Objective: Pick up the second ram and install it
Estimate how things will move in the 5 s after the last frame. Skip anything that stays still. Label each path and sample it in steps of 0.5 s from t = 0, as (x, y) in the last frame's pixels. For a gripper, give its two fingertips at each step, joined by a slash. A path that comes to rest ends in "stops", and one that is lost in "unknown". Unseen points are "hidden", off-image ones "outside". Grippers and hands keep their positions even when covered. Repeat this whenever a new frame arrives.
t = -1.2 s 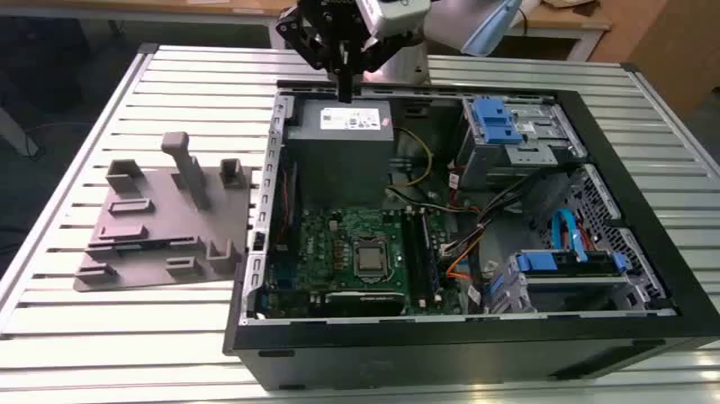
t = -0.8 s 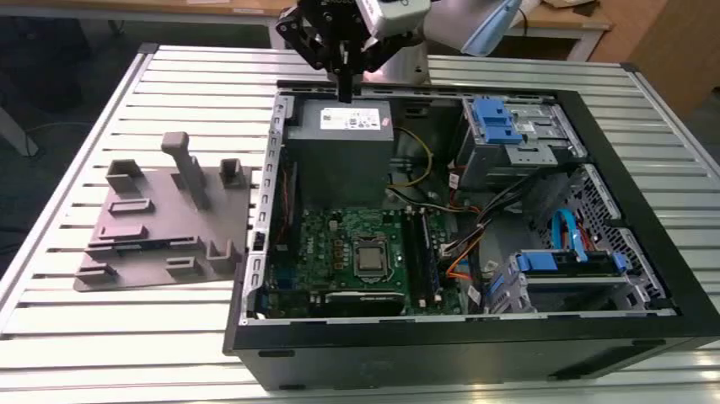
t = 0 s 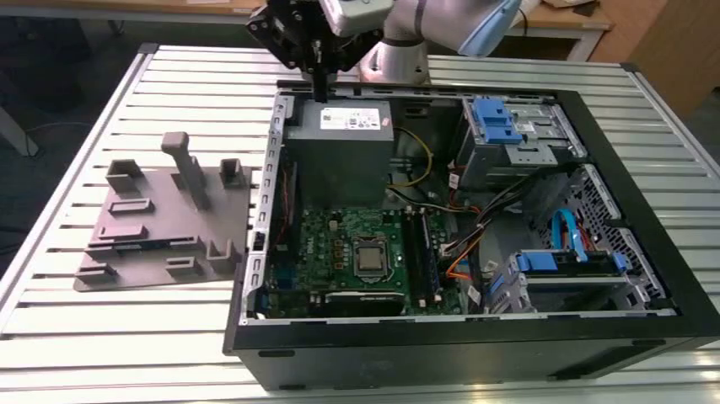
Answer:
gripper: (323, 97)/(323, 97) (303, 96)/(302, 96) (282, 96)/(281, 96) (265, 96)/(265, 96) (251, 96)/(251, 96) (234, 95)/(233, 95) (213, 95)/(212, 95) (202, 96)/(201, 96) (197, 100)/(196, 100) (195, 110)/(195, 110) (190, 121)/(190, 121)

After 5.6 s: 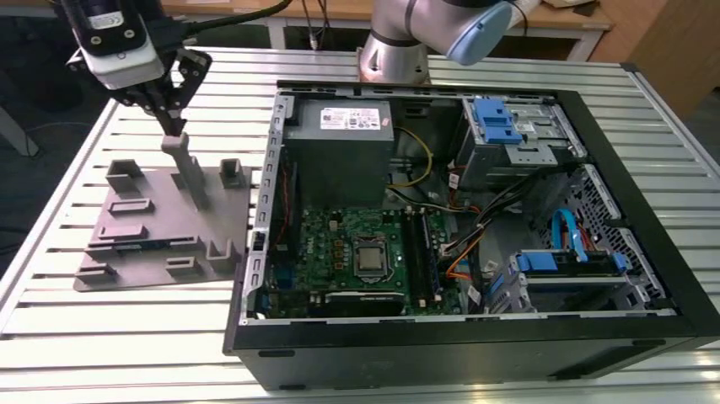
gripper: (177, 130)/(177, 130) (165, 135)/(164, 135) (156, 139)/(155, 139) (149, 143)/(148, 143) (142, 147)/(141, 147) (134, 151)/(133, 151) (125, 154)/(125, 154) (120, 156)/(119, 156) (115, 159)/(114, 159) (111, 162)/(111, 162) (112, 167)/(112, 167)

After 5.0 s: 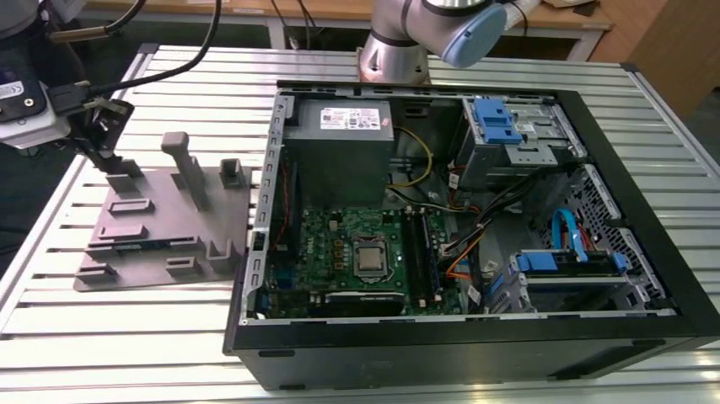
gripper: (112, 167)/(112, 167) (113, 175)/(112, 175) (113, 187)/(112, 187) (116, 193)/(115, 193) (119, 198)/(118, 198) (122, 202)/(122, 202) (125, 207)/(125, 207) (128, 211)/(128, 211) (131, 215)/(130, 215) stops

